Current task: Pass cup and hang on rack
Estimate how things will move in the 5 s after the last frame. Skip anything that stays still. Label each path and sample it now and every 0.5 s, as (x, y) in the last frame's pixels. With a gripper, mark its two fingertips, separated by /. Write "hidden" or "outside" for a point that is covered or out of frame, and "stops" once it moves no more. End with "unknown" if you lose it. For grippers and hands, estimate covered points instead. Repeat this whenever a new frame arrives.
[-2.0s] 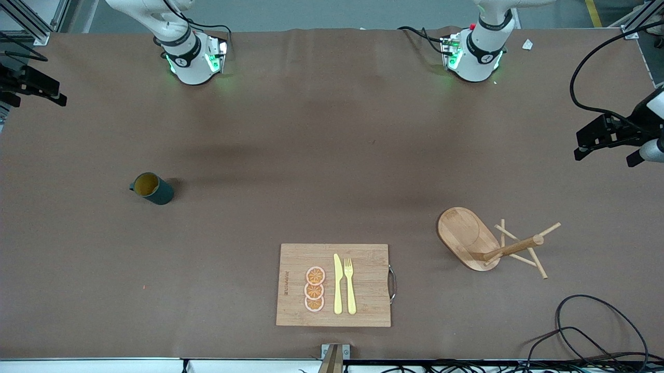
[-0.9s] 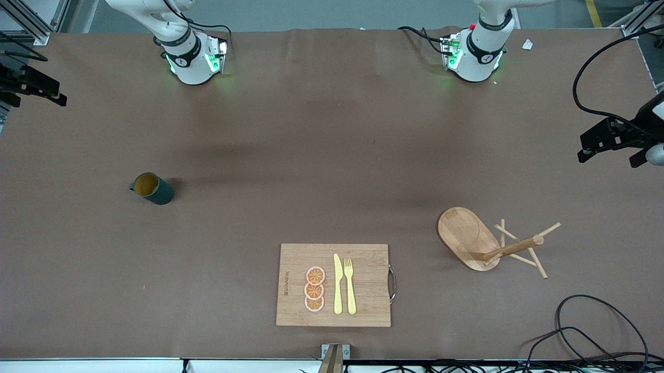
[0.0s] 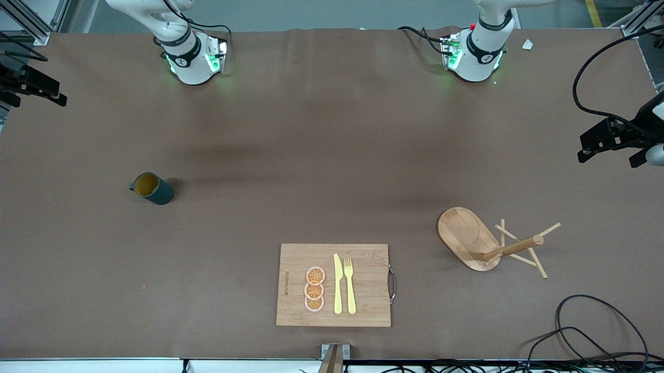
robot's right gripper: (21, 103)/(64, 102) (21, 103)/(64, 102) (21, 103)/(64, 102) (21, 103)/(64, 102) (20, 102)/(63, 102) (17, 121)/(59, 122) (57, 179)/(92, 173) (96, 196)/(126, 184) (119, 196)/(145, 184) (136, 194)/(143, 190) (142, 189)/(143, 189)

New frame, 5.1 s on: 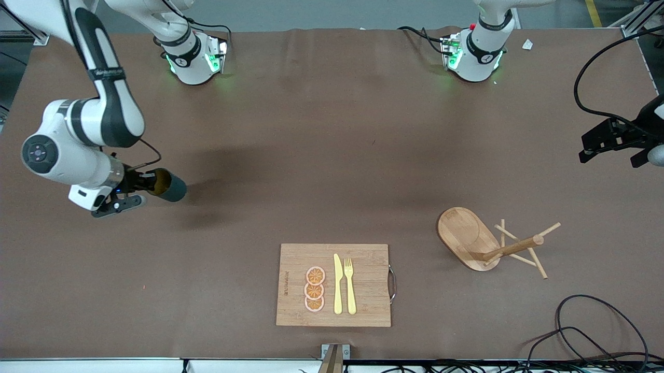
dark teal mug: (167, 185) (254, 176) (315, 182) (341, 182) (348, 180) (350, 178) stops
robot's left gripper: (583, 160)/(630, 164) (583, 160)/(631, 164) (582, 160)/(630, 164) (568, 153)/(613, 158) (522, 149)/(564, 148) (473, 137)/(513, 132) (460, 133)/(500, 126) (427, 121)/(466, 111) (380, 121)/(416, 105) (340, 140)/(365, 120) (332, 168)/(352, 149)
robot's right gripper: (150, 187)/(151, 187) (242, 173)/(243, 173) (307, 177)/(308, 177) (334, 176)/(335, 176) (338, 173)/(339, 174) (339, 171)/(344, 172) (323, 173)/(347, 178) (252, 188)/(284, 188) (125, 194)/(162, 192) (63, 175)/(102, 174) (39, 173)/(78, 173)

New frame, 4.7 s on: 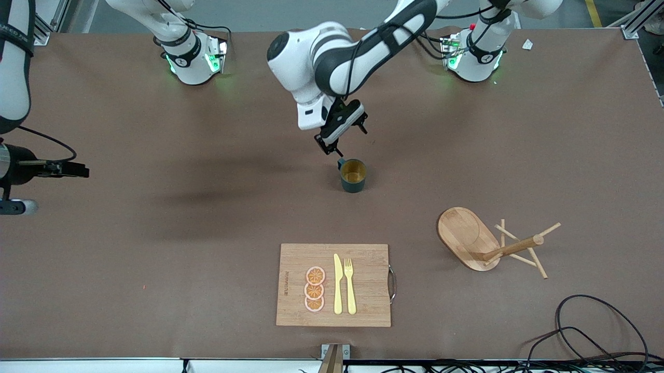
dark teal mug: (353, 175) (353, 175) (353, 175) (353, 175) (354, 178) (354, 181) (355, 184) (362, 189) (385, 196) (417, 202) (448, 208)
robot's left gripper: (342, 155)/(364, 134) (326, 171)/(346, 152) (329, 173)/(347, 155) (333, 178)/(351, 160) (342, 178)/(352, 168) (346, 176)/(350, 172) (346, 181)/(350, 176) (337, 176)/(341, 171) (354, 182)/(358, 176) (395, 188)/(398, 181) (444, 192)/(446, 186)
robot's right gripper: (47, 172)/(85, 173) (39, 173)/(79, 174) (39, 170)/(78, 170) (31, 151)/(73, 150) (25, 131)/(68, 130) (24, 122)/(67, 122) (16, 113)/(60, 113) (21, 111)/(64, 111) stops

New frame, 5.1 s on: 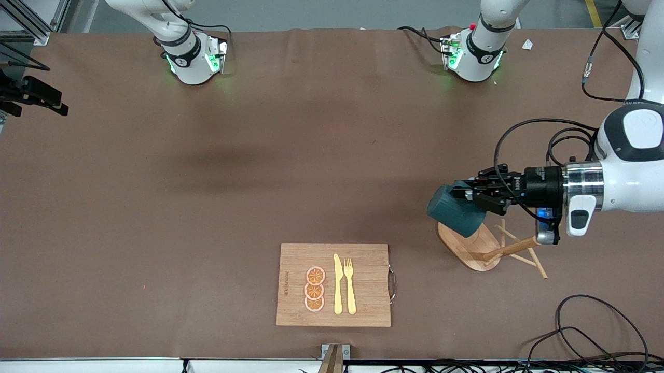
dark teal mug: (457, 209) (471, 209) (481, 212) (489, 213) (495, 215) (502, 216) (498, 229) stops
robot's left gripper: (454, 192)/(455, 186) (471, 191)/(471, 186) (482, 195)/(483, 191) (491, 196)/(491, 192) (501, 195)/(500, 191) (505, 198)/(504, 195) (506, 200)/(505, 197) (520, 209)/(514, 197) (560, 206)/(552, 187) (554, 184)/(565, 173) (547, 161)/(575, 159)

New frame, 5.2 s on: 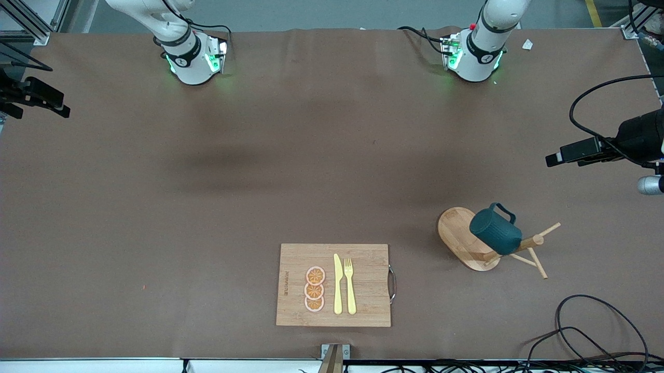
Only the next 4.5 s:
robot's left gripper: (548, 162)/(577, 161) (533, 169)/(565, 170) (524, 184)/(561, 187) (535, 198)/(576, 206) (544, 183)/(589, 192) (564, 177)/(610, 187) (568, 150)/(614, 158) (570, 137)/(616, 144) (573, 135)/(619, 139) (570, 140)/(616, 141)

